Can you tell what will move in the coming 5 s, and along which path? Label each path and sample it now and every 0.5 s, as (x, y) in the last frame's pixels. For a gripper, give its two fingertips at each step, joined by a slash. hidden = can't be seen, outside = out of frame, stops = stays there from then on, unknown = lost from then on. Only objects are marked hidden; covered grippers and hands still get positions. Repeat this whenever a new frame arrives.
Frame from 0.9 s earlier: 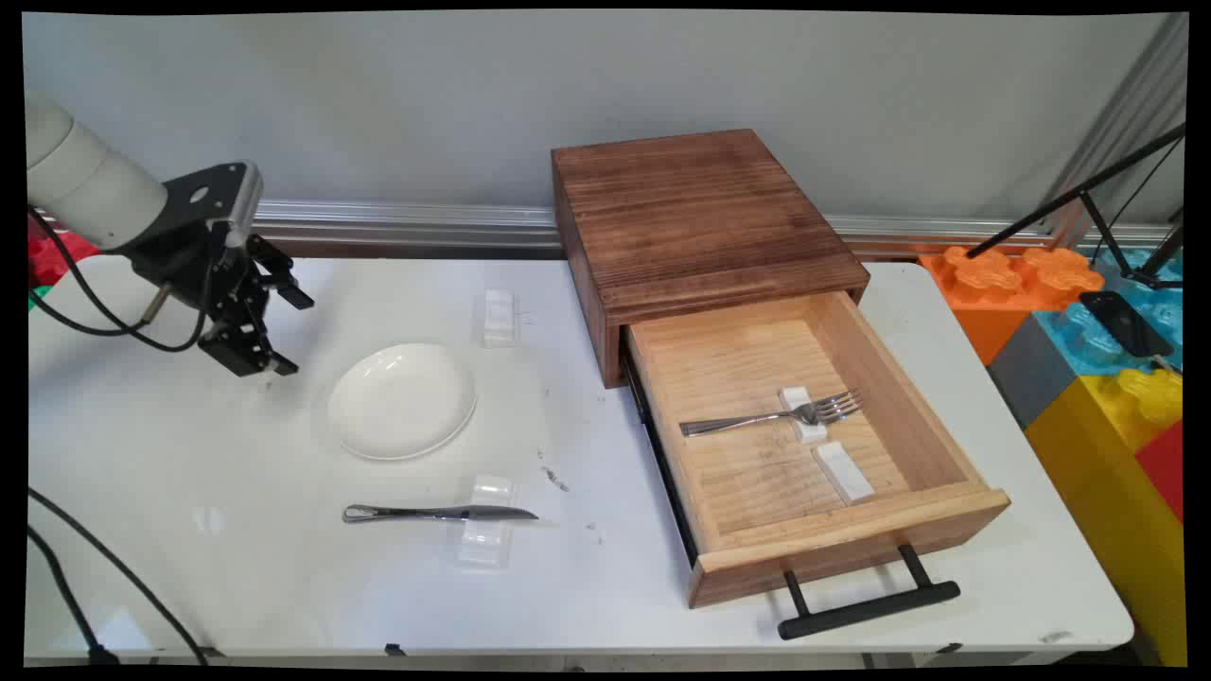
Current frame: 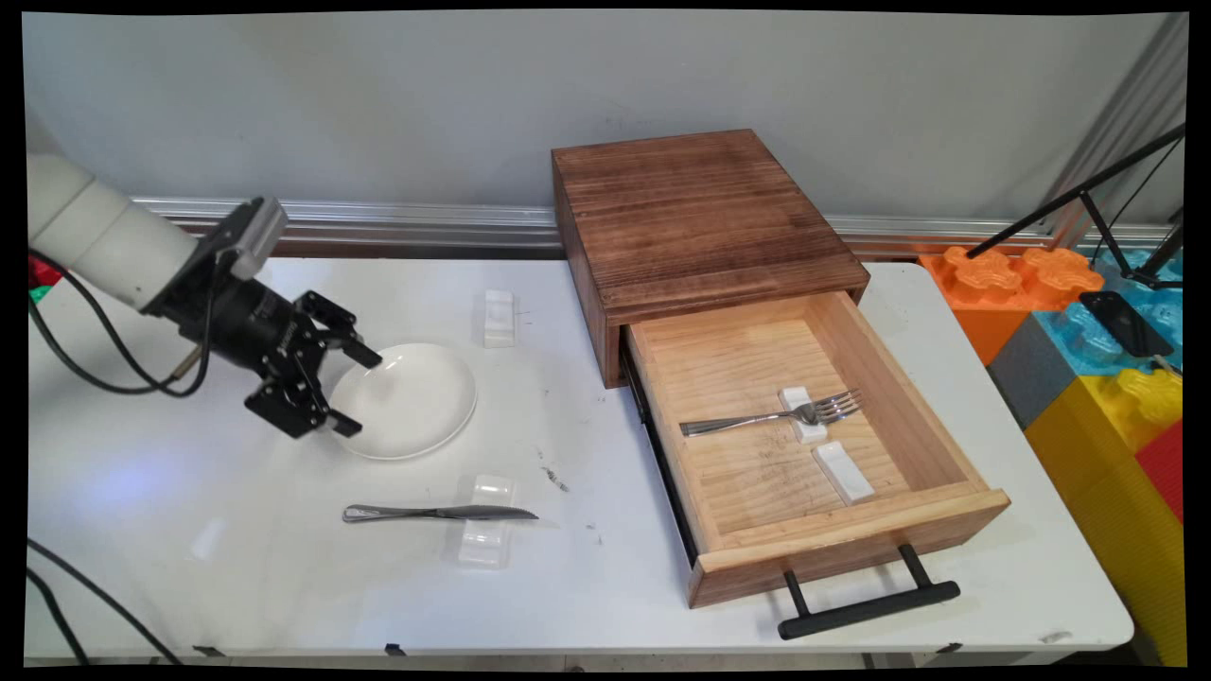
silver table knife: (439, 513) (439, 513) (439, 513) (439, 513) (439, 513) (439, 513) (441, 513) (434, 514) (433, 510) (435, 489) (481, 461)
black robot gripper: (358, 431)/(378, 361) (376, 476)/(404, 403) (390, 514)/(421, 438) (409, 534)/(439, 458) (415, 540)/(444, 464) (420, 544)/(448, 469) (433, 525)/(447, 493) (432, 520)/(438, 508) (431, 515)/(439, 504) (431, 495)/(439, 482) (476, 469)/(483, 455)

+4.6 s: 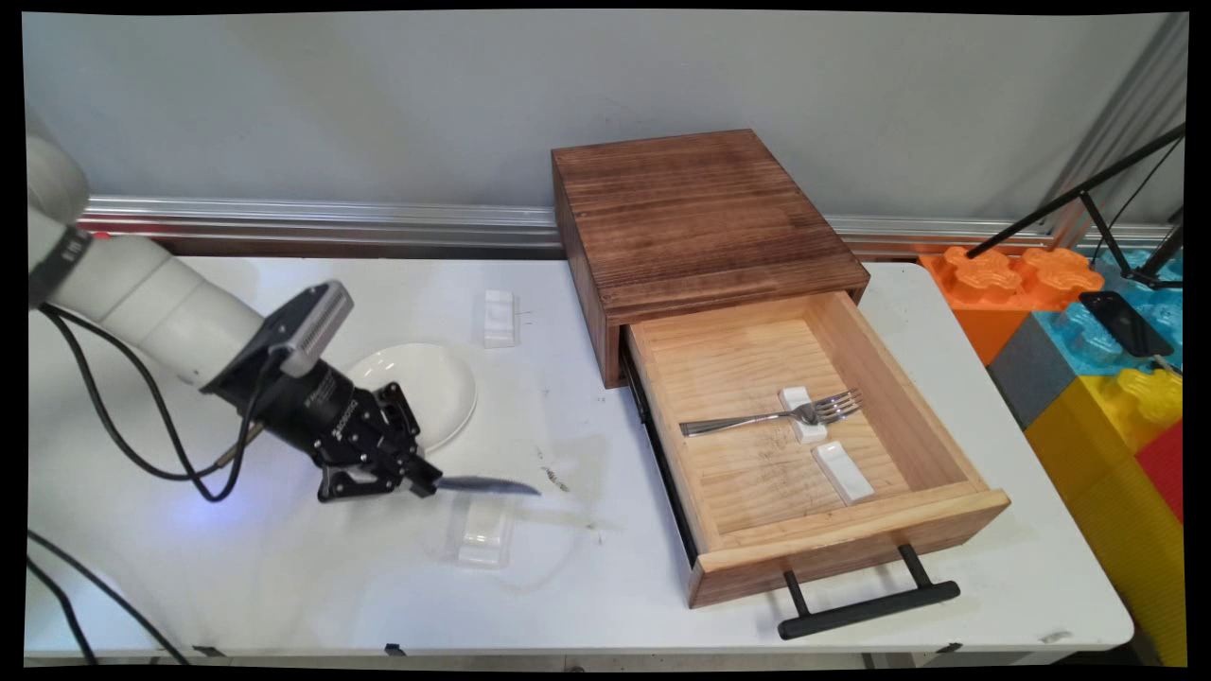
silver table knife: (435, 484) (492, 455) (549, 426) (609, 402) (686, 395) (757, 392) (804, 403) (823, 422) (821, 442) (819, 455) (817, 467)
black robot gripper: (431, 490)/(439, 477) (487, 464)/(494, 449) (542, 437)/(548, 421) (602, 415)/(608, 398) (679, 408)/(685, 395) (749, 406)/(757, 394) (798, 418)/(805, 405) (819, 437)/(826, 424) (816, 455)/(822, 442) (814, 468)/(819, 455) (813, 480)/(817, 467)

